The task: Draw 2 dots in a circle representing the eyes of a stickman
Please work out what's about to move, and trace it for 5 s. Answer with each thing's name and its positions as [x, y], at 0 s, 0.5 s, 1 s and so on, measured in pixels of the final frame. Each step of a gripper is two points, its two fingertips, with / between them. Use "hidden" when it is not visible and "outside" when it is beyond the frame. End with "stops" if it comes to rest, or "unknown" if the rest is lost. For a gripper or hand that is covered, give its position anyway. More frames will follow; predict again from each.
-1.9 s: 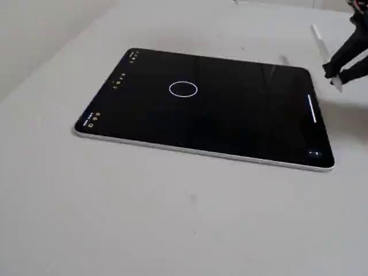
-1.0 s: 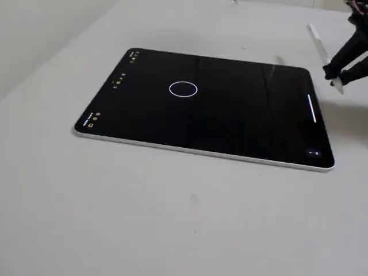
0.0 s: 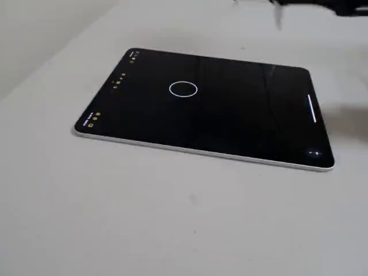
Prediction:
white stylus: hidden hidden [169, 16] [167, 24] [165, 33] [163, 39] [163, 39] [163, 40] [164, 36] [167, 18] [167, 28]
black robot gripper: [274, 0]/[276, 2] outside [170, 40]/[172, 36] [169, 50]/[172, 45] [169, 60]/[171, 54] [169, 68]/[171, 61] [169, 67]/[171, 60] [169, 69]/[172, 62] [170, 64]/[172, 58] [170, 44]/[172, 39] [172, 56]/[174, 50]

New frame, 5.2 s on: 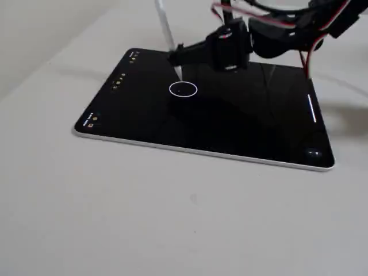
white stylus: [167, 32] [167, 34] [167, 36] hidden hidden hidden [319, 20] [323, 49] [324, 53] stops
black robot gripper: [173, 60]/[175, 53] [174, 62]/[176, 56] [174, 64]/[176, 58] outside outside outside [321, 33]/[327, 43] [323, 61]/[331, 71] [323, 65]/[332, 75] stops

